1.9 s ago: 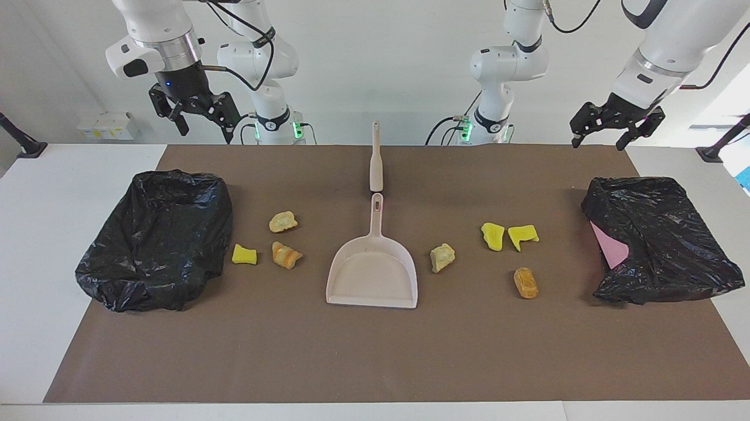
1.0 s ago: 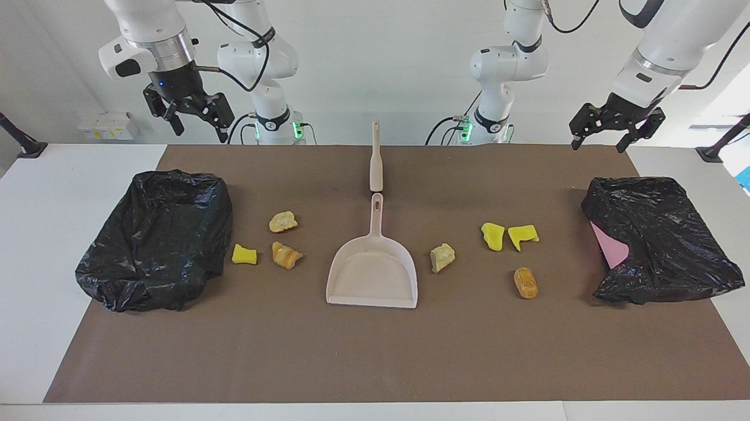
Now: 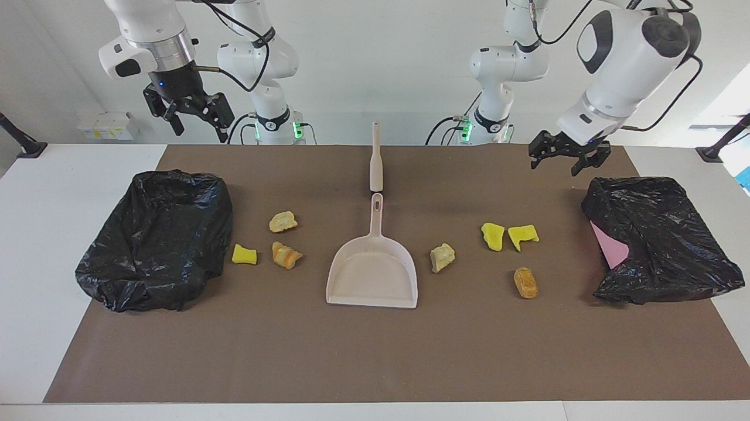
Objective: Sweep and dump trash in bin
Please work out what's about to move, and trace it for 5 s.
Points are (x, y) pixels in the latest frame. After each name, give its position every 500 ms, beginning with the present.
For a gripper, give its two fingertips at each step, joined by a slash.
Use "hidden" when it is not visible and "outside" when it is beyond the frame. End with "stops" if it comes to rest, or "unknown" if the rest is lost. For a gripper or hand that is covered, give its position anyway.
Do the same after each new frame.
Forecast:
beige hand brush: (376, 163) (376, 163) (376, 163) (376, 163) (376, 163) (375, 163) (373, 163) (375, 161) (383, 159) (416, 168) (452, 184)
robot's left gripper: (522, 168)/(559, 175) (460, 150)/(493, 164) (404, 132)/(434, 144) (368, 131)/(397, 140) (366, 137)/(392, 143) (362, 147)/(387, 152) (364, 148)/(385, 151) (376, 146)/(383, 147) (399, 148)/(406, 147) (419, 157)/(426, 155) (446, 172)/(452, 168)
robot's right gripper: (182, 133)/(223, 139) (182, 133)/(223, 139) (182, 133)/(223, 139) (182, 133)/(223, 139) (182, 131)/(222, 138) (201, 149)/(242, 154) (279, 192)/(317, 197) (342, 213)/(377, 218) (367, 221)/(399, 227) (364, 222)/(395, 228) (369, 227)/(384, 229)

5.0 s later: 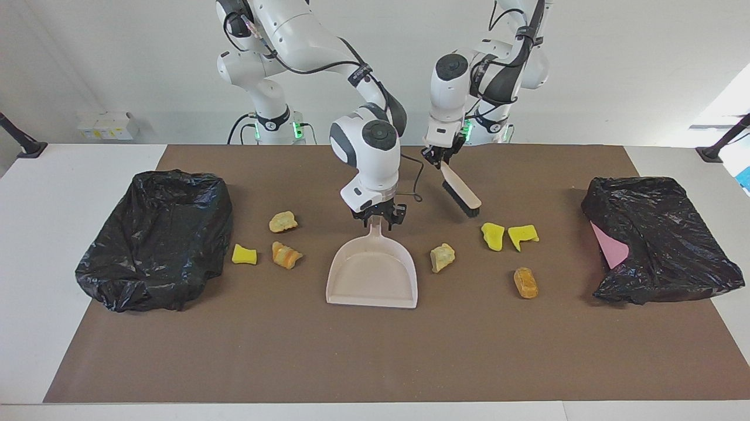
beige dustpan: (373, 267) (373, 266) (374, 265) (377, 265) (368, 261) (359, 250) (355, 244) stops
beige hand brush: (455, 185) (492, 194) (524, 202) (533, 219) (514, 232) (469, 231) (455, 233) (470, 241) (528, 277) (519, 266) (530, 273)
yellow sponge piece: (492, 236) (492, 236) (492, 236) (491, 236) (485, 235) (449, 223) (433, 218) stops
yellow sponge piece: (523, 236) (523, 236) (523, 236) (521, 237) (504, 244) (452, 242) (433, 241) (445, 246) (488, 268) (482, 263) (481, 263)
brown bread roll: (526, 283) (526, 283) (526, 283) (525, 283) (519, 285) (514, 291) (512, 294) (512, 293) (510, 292) (502, 287) (503, 287)
robot's left gripper: (447, 172)/(454, 169) (482, 183)/(489, 179) (519, 193)/(526, 190) (517, 209)/(525, 208) (489, 217)/(497, 217) (451, 211)/(460, 212) (468, 217)/(476, 218) (522, 237)/(532, 238) (522, 252)/(531, 253) (519, 237)/(529, 238) (547, 254)/(557, 256)
robot's right gripper: (370, 227)/(383, 229) (370, 226)/(381, 227) (367, 226)/(378, 224) (338, 232)/(347, 226) (320, 240)/(325, 231) (319, 240)/(321, 231) (315, 241)/(316, 231) stops

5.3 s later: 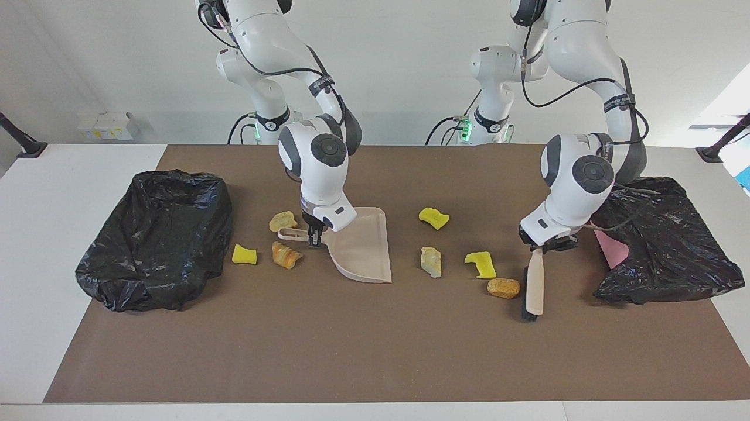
beige hand brush: (536, 276) (482, 249) (422, 229) (392, 215) (392, 199) (433, 182) (439, 183) (416, 204) (387, 216) (383, 209) (394, 196)
yellow sponge piece: (434, 218) (434, 218) (431, 214) (424, 212) (425, 211) (430, 208) (432, 208) (410, 222) (379, 227) (372, 227) (381, 231)
yellow sponge piece: (480, 263) (458, 249) (399, 231) (370, 220) (368, 220) (375, 225) (375, 225) (374, 225) (359, 225) (349, 226) (352, 227)
croissant piece: (431, 262) (431, 262) (379, 252) (352, 247) (348, 247) (348, 247) (348, 247) (348, 247) (343, 247) stops
brown bread roll: (504, 288) (463, 273) (398, 255) (372, 248) (368, 246) (368, 246) (368, 246) (368, 246) (361, 244) stops
robot's left gripper: (535, 250)/(545, 252) (485, 223)/(494, 225) (427, 206)/(435, 209) (384, 188)/(392, 190) (395, 170)/(403, 171) (419, 162)/(427, 159) (423, 166)/(430, 163) (407, 193)/(414, 190) (374, 196)/(382, 197) (376, 193)/(385, 194) (384, 177)/(392, 175)

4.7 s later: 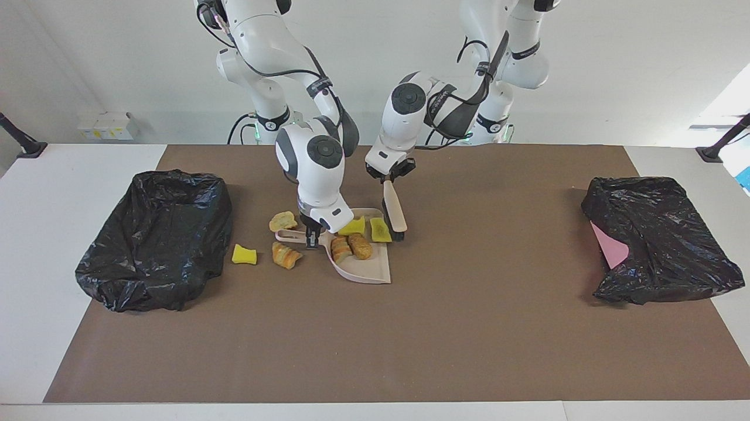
beige dustpan: (354, 244) (353, 246) (353, 246) (352, 245) (350, 246) (350, 246) (347, 249) (285, 235) (220, 219) (161, 208) (128, 208)
beige hand brush: (391, 202) (397, 191) (400, 186) (407, 207) (380, 200) (390, 200) (397, 191) (400, 182) (400, 177) stops
yellow sponge piece: (380, 230) (383, 232) (383, 232) (380, 230) (360, 222) (362, 224) (360, 228) (303, 213) (242, 197) (186, 188) (155, 190)
yellow sponge piece: (352, 227) (352, 227) (352, 227) (349, 227) (341, 230) (341, 230) (339, 234) (279, 219) (217, 203) (159, 192) (127, 191)
croissant piece: (340, 249) (340, 250) (340, 250) (340, 251) (338, 254) (337, 254) (334, 257) (272, 245) (208, 230) (149, 218) (115, 215)
brown bread roll: (360, 246) (360, 247) (360, 247) (358, 247) (356, 248) (356, 248) (353, 251) (293, 237) (230, 221) (171, 209) (139, 210)
robot's left gripper: (381, 182)/(390, 182) (386, 170)/(394, 168) (398, 181)/(406, 180) (396, 187)/(404, 189) (377, 179)/(385, 181) (378, 180)/(386, 179) (387, 166)/(395, 165) (393, 156)/(401, 156) (386, 159)/(412, 156) (404, 177)/(433, 173) (442, 194)/(474, 193)
robot's right gripper: (311, 247)/(311, 237) (310, 248)/(311, 238) (310, 248)/(311, 239) (309, 249)/(310, 239) (307, 250)/(308, 240) (307, 250)/(307, 241) (294, 254)/(294, 244) (234, 244)/(237, 233) (166, 222)/(169, 211) (103, 207)/(108, 197) (61, 202)/(65, 192)

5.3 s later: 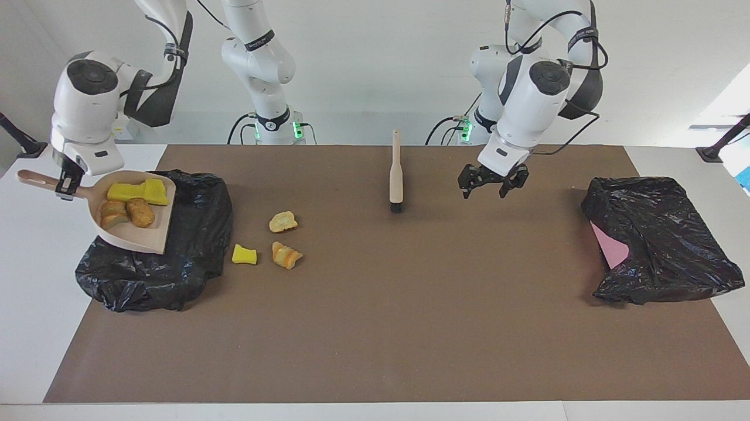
beige dustpan: (125, 209) (127, 206) (113, 189) (119, 189) (165, 216) (218, 247) (269, 268) (331, 283) (389, 290) (402, 289) (402, 288)
yellow sponge piece: (155, 192) (185, 195) (191, 196) (191, 196) hidden hidden hidden (191, 196) stops
yellow sponge piece: (127, 191) (163, 197) (167, 203) (162, 213) hidden (159, 215) stops
croissant piece: (114, 214) (166, 219) (177, 220) (177, 220) hidden (177, 220) stops
brown bread roll: (139, 212) (187, 215) (195, 215) (195, 215) hidden (195, 215) stops
robot's left gripper: (467, 197)/(501, 196) (521, 197)/(556, 197) (560, 186)/(597, 186) (571, 172)/(610, 172) (570, 167)/(609, 168) (572, 161)/(612, 162) (572, 161)/(612, 162) (578, 165)/(619, 165) (581, 168)/(623, 168) (578, 169)/(620, 169) (572, 170)/(613, 171)
robot's right gripper: (65, 198)/(70, 188) (81, 189)/(84, 179) (58, 161)/(63, 151) (57, 152)/(63, 142) (110, 180)/(120, 171) (187, 210)/(199, 204) (272, 225)/(286, 223) (348, 232)/(361, 234) (390, 244)/(401, 245) (401, 246)/(412, 247) (397, 244)/(417, 246)

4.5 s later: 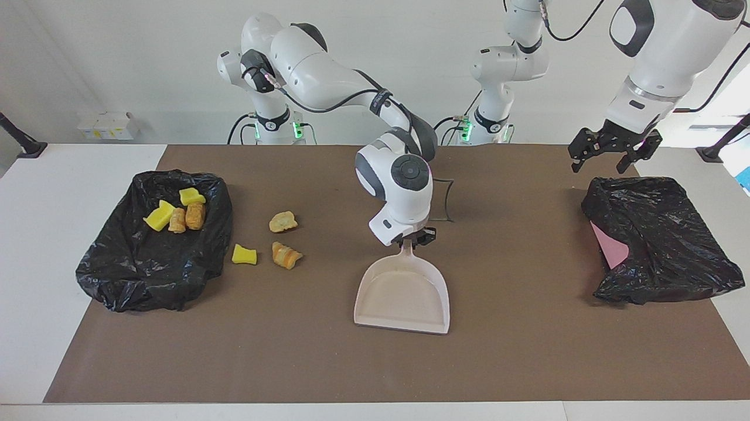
beige dustpan: (402, 289) (402, 288) (402, 288) (402, 288) (402, 288) (402, 288) (401, 290) (424, 286) (450, 281) (428, 249) (403, 232)
beige hand brush: hidden hidden (396, 177) (396, 177) (396, 177) (396, 177) (395, 176) (382, 175) (367, 174) (303, 196) (242, 217)
robot's left gripper: (578, 169)/(620, 169) (572, 170)/(613, 172) (547, 198)/(587, 202) (487, 226)/(524, 235) (421, 237)/(454, 251) (395, 234)/(422, 244) (406, 239)/(417, 243) (438, 243)/(450, 247) (489, 230)/(498, 239) (483, 217)/(487, 228) (441, 209)/(445, 219)
robot's right gripper: (401, 246)/(413, 247) (396, 243)/(418, 246) (384, 202)/(417, 204) (386, 154)/(413, 156) (383, 153)/(407, 155) (387, 149)/(410, 151) (392, 150)/(403, 150) (391, 149)/(398, 149) (358, 148)/(366, 149) (301, 163)/(309, 166) (236, 185)/(245, 187)

